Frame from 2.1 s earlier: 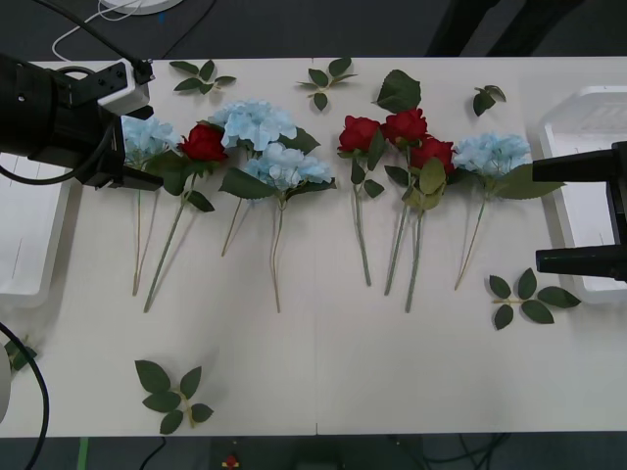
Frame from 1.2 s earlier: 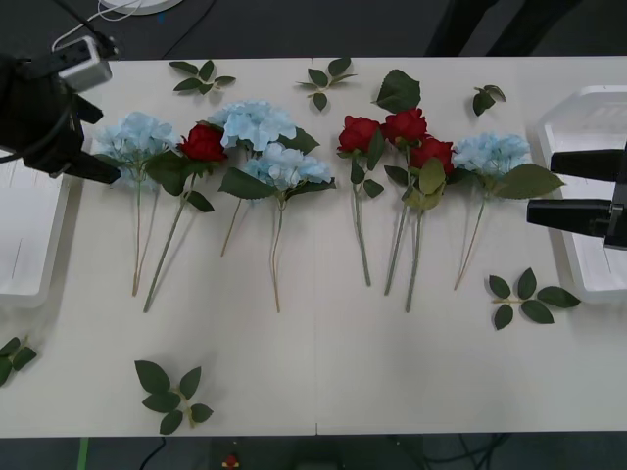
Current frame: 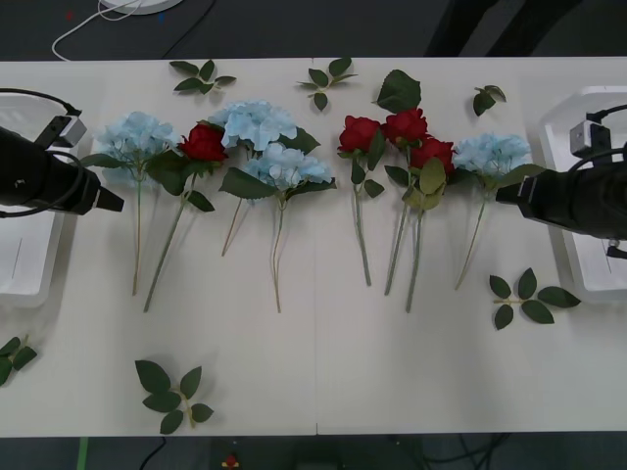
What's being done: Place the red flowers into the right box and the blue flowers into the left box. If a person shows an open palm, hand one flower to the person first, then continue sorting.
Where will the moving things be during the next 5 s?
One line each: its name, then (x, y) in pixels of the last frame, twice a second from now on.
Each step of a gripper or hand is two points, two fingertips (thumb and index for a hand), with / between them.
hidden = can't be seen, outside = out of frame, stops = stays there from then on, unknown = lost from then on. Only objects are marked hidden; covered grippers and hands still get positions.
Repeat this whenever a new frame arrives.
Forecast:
blue hydrangea: (136, 186) (136, 186) (136, 186) (136, 186) (136, 184) (137, 169) (97, 129) (42, 81) (5, 69) (3, 129) (4, 155)
blue hydrangea: (491, 194) (491, 194) (491, 194) (491, 194) (487, 189) (492, 163) (466, 145) (428, 130) (393, 106) (363, 67) (396, 29)
left gripper: (122, 206)/(115, 199) (143, 208)/(130, 201) (165, 211)/(143, 204) (171, 215)/(137, 207) (157, 211)/(137, 206) (143, 188)/(135, 185) outside outside outside outside outside
right gripper: (496, 196)/(521, 196) (469, 199)/(501, 199) (455, 198)/(493, 201) (466, 202)/(492, 202) (481, 197)/(489, 197) (486, 171)/(493, 170) (459, 163)/(467, 159) (422, 161)/(429, 155) (388, 144)/(395, 136) (361, 97)/(368, 90) (388, 43)/(395, 37)
human hand: outside outside outside outside outside outside outside outside outside (292, 54)/(300, 111) (360, 44)/(352, 102)

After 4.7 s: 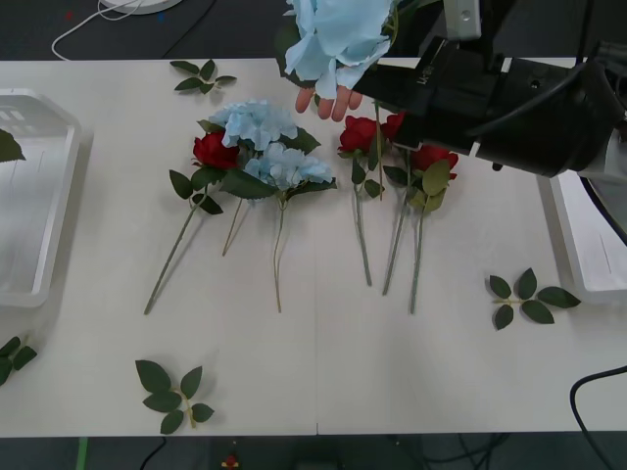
blue hydrangea: (3, 149) (4, 158) (5, 162) (5, 162) (6, 162) (10, 166) (17, 173) stops
blue hydrangea: (353, 54) (417, 17) hidden hidden hidden hidden hidden hidden hidden hidden hidden
left gripper: outside outside outside outside outside outside outside outside outside (120, 190)/(86, 188) (193, 221)/(164, 215)
right gripper: (353, 81)/(359, 74) (406, 24)/(413, 19) (422, 4)/(441, 0) (422, 4)/(454, 0) (415, 20)/(449, 14) (404, 83)/(438, 72) (444, 158)/(473, 154) (440, 190)/(470, 191) (422, 195)/(453, 197) (409, 195)/(441, 199) (412, 199)/(440, 201)
human hand: (292, 54)/(300, 111) (394, 38)/(378, 98) (438, 29)/(428, 84) (449, 24)/(455, 73) outside outside outside outside outside outside outside

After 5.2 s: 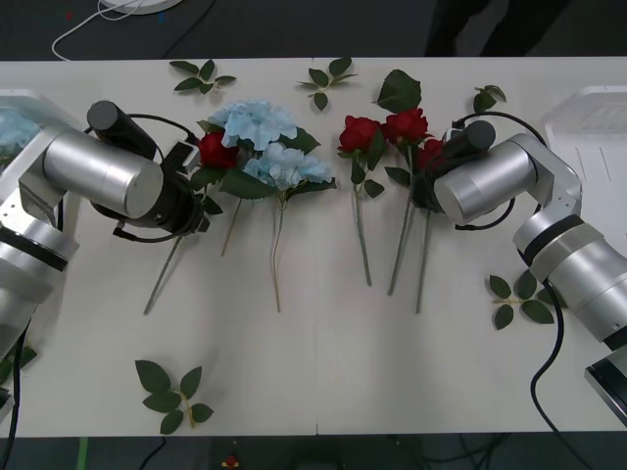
red rose: (195, 206) (195, 206) (199, 204) (131, 150) (119, 98) (250, 41) (343, 43) (388, 52) stops
red rose: (430, 210) (435, 210) (486, 186) (602, 153) hidden (625, 162) (624, 170) (624, 176) (624, 176) hidden hidden
left gripper: (207, 226)/(177, 215) (223, 225)/(189, 209) (210, 208)/(202, 203) (136, 150)/(130, 146) (131, 101)/(125, 91) (270, 33)/(265, 24) (362, 41)/(359, 33) (407, 55)/(403, 48) stops
right gripper: (415, 200)/(438, 201) (430, 199)/(437, 199) (480, 169)/(487, 169) (598, 151)/(603, 149) outside outside outside (514, 105)/(543, 89) (453, 132)/(486, 81) (391, 154)/(423, 98) (360, 162)/(396, 113)

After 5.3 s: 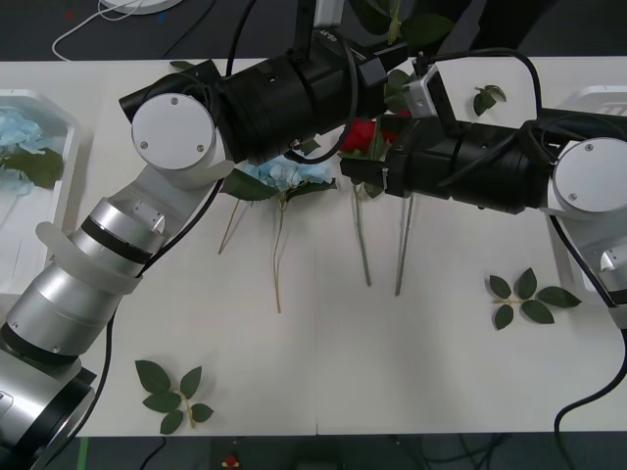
red rose: (388, 51) (389, 49) (389, 47) (390, 45) (472, 38) (553, 30) hidden hidden hidden hidden hidden
left gripper: (408, 54)/(404, 47) (408, 54)/(404, 47) (417, 50)/(387, 33) (428, 45)/(366, 16) (431, 47)/(369, 17) stops
right gripper: (341, 166)/(380, 122) (352, 147)/(363, 135) (352, 141)/(358, 135) (350, 139)/(357, 133) (429, 107)/(436, 101) (509, 75)/(516, 68) outside outside outside (530, 23)/(537, 16) (511, 8)/(519, 2)
human hand: outside outside outside outside outside outside outside (414, 25)/(434, 88) (465, 22)/(473, 77) (517, 19)/(517, 64) (520, 22)/(527, 58)

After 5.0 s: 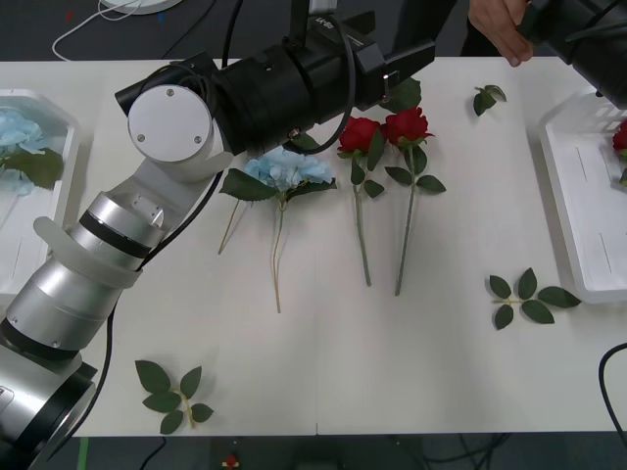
red rose: (409, 184) (409, 184) (409, 184) (409, 184) (409, 184) (409, 184) (409, 184) (409, 184) (409, 178) (408, 163) (439, 142)
left gripper: (434, 49)/(373, 19) (434, 51)/(373, 20) (396, 67)/(343, 34) (327, 89)/(288, 55) (238, 117)/(214, 97) (207, 155)/(180, 144) (221, 168)/(196, 157) (236, 181)/(212, 169) (245, 188)/(225, 177) (244, 184)/(232, 178) (244, 181)/(238, 177)
right gripper: (511, 8)/(519, 2) (498, 5)/(534, 0) (506, 47)/(549, 35) (512, 115)/(560, 97) (476, 159)/(507, 157) (427, 158)/(456, 158) (412, 163)/(443, 165) (397, 169)/(429, 172) (391, 167)/(420, 170) (400, 154)/(415, 155) (439, 135)/(446, 135)

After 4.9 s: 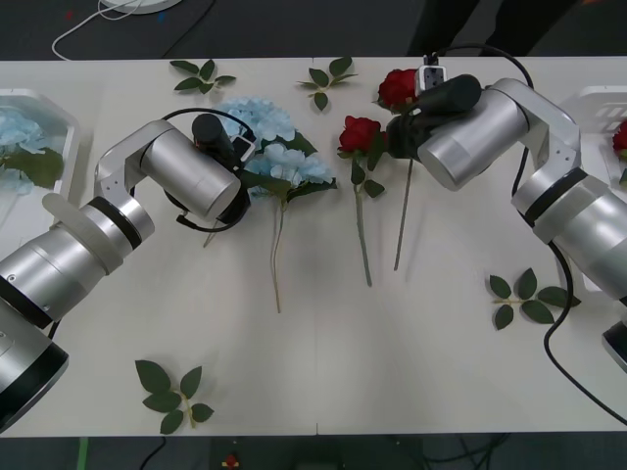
blue hydrangea: (247, 157) (244, 149) hidden hidden (1, 20) hidden hidden hidden hidden hidden hidden
red rose: (407, 152) (537, 115) hidden hidden hidden hidden hidden hidden hidden hidden hidden
left gripper: (244, 182)/(238, 178) (241, 174)/(235, 170) outside outside outside outside outside outside outside (8, 215)/(0, 210) (13, 164)/(0, 160)
right gripper: (406, 144)/(412, 144) (538, 114)/(545, 114) outside outside outside outside (555, 139)/(584, 139) (414, 142)/(443, 144) (352, 147)/(383, 150) (349, 161)/(379, 165) (339, 170)/(369, 174)

